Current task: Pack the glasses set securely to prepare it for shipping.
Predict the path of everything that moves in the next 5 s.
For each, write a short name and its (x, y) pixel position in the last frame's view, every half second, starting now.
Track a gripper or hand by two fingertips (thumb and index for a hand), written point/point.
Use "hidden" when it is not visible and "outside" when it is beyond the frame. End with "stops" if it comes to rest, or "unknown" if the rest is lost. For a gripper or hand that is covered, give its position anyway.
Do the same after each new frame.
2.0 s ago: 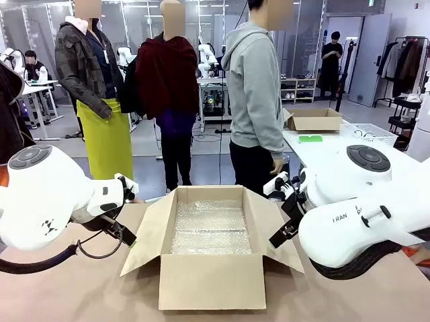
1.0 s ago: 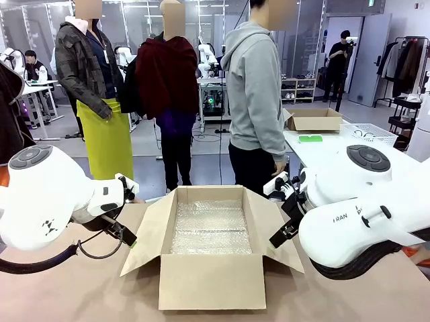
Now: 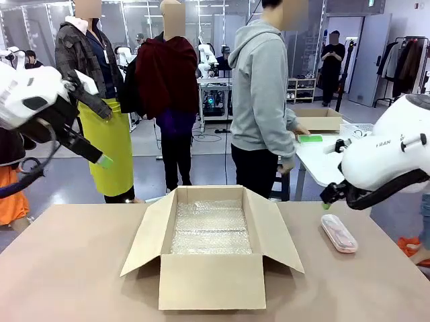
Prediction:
clear glasses case with pink cloth: (339, 233) (339, 233) (339, 233) (339, 233) (339, 233) (339, 233) (340, 232) (338, 216) (328, 205) (293, 199) (241, 196)
clear glasses case with green cloth: hidden hidden hidden hidden (315, 117) (311, 121) (313, 111) (311, 104) (309, 102) hidden hidden
human hand on the left: (279, 170)/(285, 174) (347, 126)/(351, 129) (368, 132)/(375, 133) (357, 98)/(359, 101) (317, 110)/(319, 115) (316, 113)/(318, 117) (316, 107)/(319, 112) (313, 101)/(316, 108) (311, 99)/(313, 107) (304, 101)/(308, 107) outside
human hand on the right: (302, 134)/(310, 135) outside outside (302, 113)/(307, 115) (306, 119)/(310, 121) (302, 123)/(306, 125) outside (304, 106)/(308, 111) (303, 107)/(307, 112) outside outside
robot's right gripper: (350, 201)/(324, 207) (362, 204)/(334, 208) (361, 211)/(334, 214) (355, 223)/(328, 223) (351, 231)/(324, 231) (346, 236)/(325, 236) (340, 237)/(331, 237) (344, 215)/(326, 215) (331, 208)/(318, 213) (289, 194)/(289, 204) (236, 193)/(235, 203)

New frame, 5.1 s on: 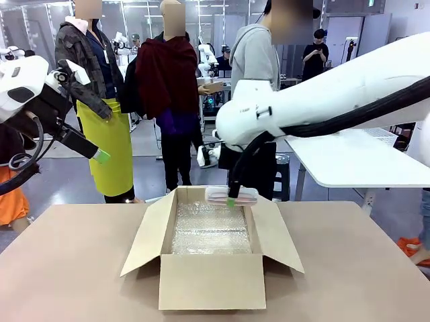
clear glasses case with pink cloth: (231, 196) (216, 205) (218, 215) (220, 220) stops
clear glasses case with green cloth: hidden hidden hidden hidden hidden hidden hidden (291, 125) (288, 127) (283, 131) (283, 131)
human hand on the left: outside outside (305, 106)/(310, 111) (307, 109)/(311, 114) (308, 109)/(313, 112) (311, 108)/(317, 110) (302, 111)/(306, 117) (298, 121)/(301, 126) (290, 130)/(293, 134) (284, 134)/(286, 138) (283, 134)/(285, 139)
human hand on the right: outside outside outside outside outside (310, 104)/(319, 105) (300, 109)/(306, 112) (300, 116)/(304, 121) (295, 123)/(296, 131) (290, 125)/(290, 135) (290, 126)/(289, 136)
robot's right gripper: (230, 195)/(230, 205) (215, 203)/(213, 213) (218, 218)/(216, 226) (219, 215)/(216, 226) (219, 211)/(215, 224) (219, 212)/(216, 224) (219, 212)/(216, 224) (222, 190)/(217, 200) (250, 176)/(242, 185) (283, 170)/(268, 181) (349, 166)/(324, 175)

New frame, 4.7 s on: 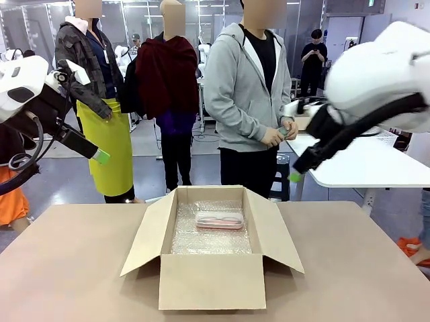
clear glasses case with green cloth: (281, 132) (284, 131) (286, 130) (288, 130) (288, 130) (288, 130) (288, 130) (289, 131) (290, 131) (292, 132) (294, 135)
human hand on the left: (281, 135)/(283, 140) (284, 133)/(286, 138) (286, 132)/(288, 138) (287, 132)/(289, 138) (288, 133)/(290, 138) (288, 133)/(290, 138) (288, 133)/(290, 138) (289, 133)/(291, 138) (289, 134)/(291, 139) (290, 134)/(293, 141) (292, 135)/(295, 143)
human hand on the right: (288, 126)/(288, 136) (291, 126)/(290, 136) (293, 125)/(292, 135) (294, 125)/(293, 135) (294, 125)/(294, 135) (294, 125)/(294, 135) (294, 125)/(294, 136) (295, 126)/(294, 136) (295, 126)/(295, 136) (298, 127)/(298, 137) (302, 129)/(303, 138)
robot's right gripper: (308, 170)/(290, 181) (366, 166)/(337, 174) stops

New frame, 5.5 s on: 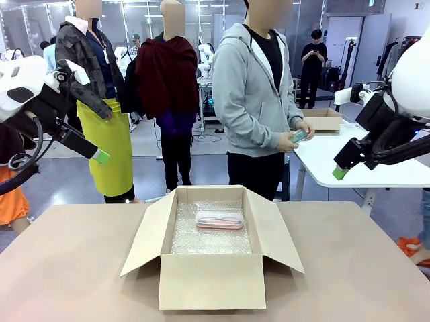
clear glasses case with green cloth: (297, 137) (312, 172) (327, 206) (335, 224) stops
human hand on the left: (294, 135)/(298, 146) (305, 166)/(307, 178) (316, 197)/(316, 210) (322, 214)/(317, 229) (306, 199)/(303, 208) (296, 180)/(300, 186) (300, 170)/(307, 175) (303, 160)/(315, 165) (304, 153)/(310, 156) (302, 154)/(307, 157) (310, 140)/(311, 146)
human hand on the right: (306, 130)/(308, 138) (297, 135)/(299, 140) (287, 139)/(291, 143) (282, 140)/(286, 142) (287, 136)/(291, 139) outside outside outside outside (294, 129)/(300, 131) (305, 123)/(311, 123)
robot's right gripper: (368, 168)/(338, 176) (368, 168)/(338, 176) (368, 168)/(338, 176) (368, 168)/(338, 176) (368, 168)/(338, 176) (370, 168)/(344, 178) (375, 167)/(373, 183) (365, 168)/(365, 183) (364, 171)/(366, 187) (356, 188)/(366, 205) (345, 209)/(356, 226)

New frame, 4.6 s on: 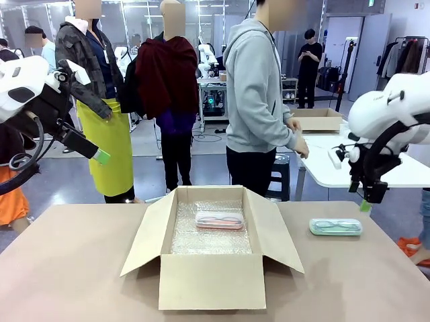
clear glasses case with green cloth: (336, 227) (336, 227) (336, 227) (336, 227) (336, 228) (336, 227) (338, 210) (338, 198) (331, 195) (315, 190) (265, 191)
plain brown cardboard box: (314, 120) (314, 120) (314, 120) (314, 120) (314, 120) (314, 120) (314, 121) (317, 118) (323, 120) (326, 134) (327, 138)
human hand on the left: (302, 155)/(306, 158) (312, 136)/(313, 143) (327, 141)/(326, 152) (332, 152)/(331, 161) (331, 154)/(329, 163) (318, 156)/(321, 160) (309, 153)/(312, 156) (316, 133)/(318, 140) (326, 103)/(329, 112) (331, 73)/(335, 77) (328, 64)/(337, 64)
human hand on the right: (294, 129)/(300, 131) (307, 121)/(314, 121) (320, 128)/(325, 131) (327, 137)/(332, 139) (330, 134)/(337, 134) (318, 128)/(328, 123) (301, 122)/(308, 116) (295, 112)/(300, 109) (295, 110)/(301, 110) (298, 123)/(305, 123) outside
robot's right gripper: (354, 193)/(364, 210) (344, 212)/(354, 229) (341, 216)/(350, 233) (339, 220)/(348, 237) (340, 226)/(346, 239) (342, 230)/(344, 235) (342, 207)/(347, 218) (340, 195)/(344, 206) (341, 196)/(345, 207) (324, 188)/(329, 200) (267, 186)/(272, 197)

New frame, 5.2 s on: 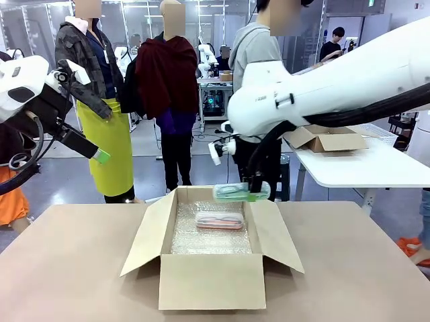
clear glasses case with green cloth: (242, 192) (223, 211) (217, 229) (216, 238) (216, 240) stops
human hand on the left: (327, 63)/(337, 60) outside outside outside outside outside outside outside outside (334, 143)/(332, 151) (335, 143)/(333, 152)
robot's left gripper: (104, 162)/(87, 148) (104, 162)/(87, 148) (104, 162)/(87, 148) (104, 162)/(87, 148) (104, 162)/(87, 148) (104, 162)/(87, 148) (104, 162)/(87, 148) (104, 162)/(87, 148) (104, 162)/(87, 148) (110, 174)/(92, 162) (119, 179)/(101, 178)
robot's right gripper: (249, 189)/(253, 200) (227, 208)/(230, 219) (222, 227)/(225, 238) (222, 236)/(225, 247) (221, 232)/(223, 247) (220, 230)/(222, 247) (220, 230)/(222, 246) (220, 230)/(222, 246) (220, 230)/(222, 246) (223, 204)/(222, 219) (261, 179)/(253, 193)

